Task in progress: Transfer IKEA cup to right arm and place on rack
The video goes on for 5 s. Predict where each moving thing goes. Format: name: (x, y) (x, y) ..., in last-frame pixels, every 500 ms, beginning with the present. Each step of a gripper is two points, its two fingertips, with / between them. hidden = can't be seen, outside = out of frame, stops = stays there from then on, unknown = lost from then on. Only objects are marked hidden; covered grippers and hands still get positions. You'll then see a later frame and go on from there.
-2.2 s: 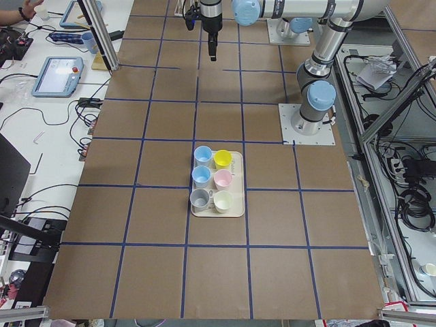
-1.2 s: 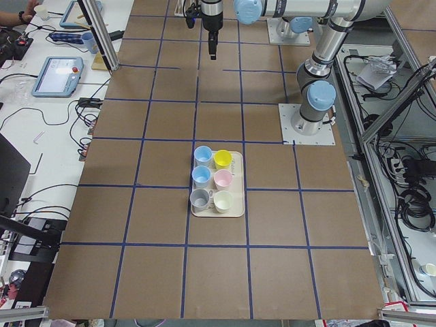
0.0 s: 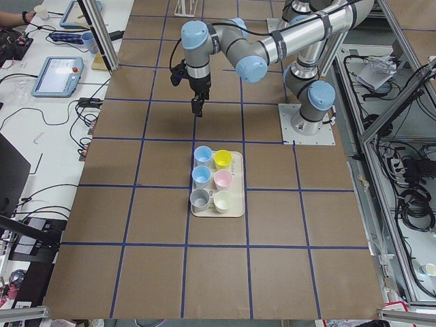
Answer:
light blue cup: (203, 156) (203, 156) (203, 156) (203, 156) (203, 156) (203, 156) (203, 156) (203, 156) (204, 157) (202, 150) (198, 136)
robot's left gripper: (201, 116)/(207, 100) (198, 143)/(208, 126) (191, 153)/(203, 139) (189, 158)/(201, 145) (189, 162)/(200, 151) (190, 163)/(200, 152) (191, 165)/(202, 154) (193, 166)/(203, 155) (194, 166)/(203, 158) (198, 160)/(199, 160) (192, 146)/(193, 145)

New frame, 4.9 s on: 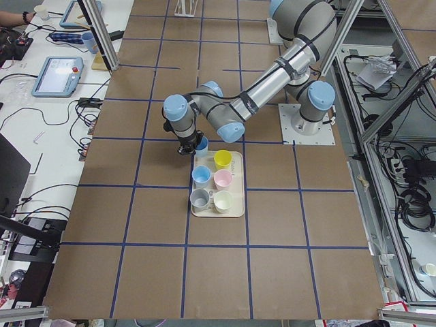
light blue cup: (200, 146) (192, 113) hidden hidden hidden hidden hidden hidden hidden hidden hidden
robot's left gripper: (195, 152)/(195, 152) (186, 123)/(187, 122) (186, 83)/(186, 82) (191, 44)/(191, 44) (192, 16)/(192, 15) outside outside outside outside outside outside

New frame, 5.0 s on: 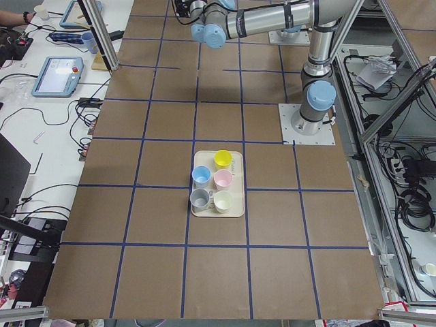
robot's left gripper: outside outside outside outside (199, 14)/outside (201, 47)/(196, 26) (208, 64)/(206, 47) (216, 65)/(214, 51) (212, 66)/(211, 53) stops

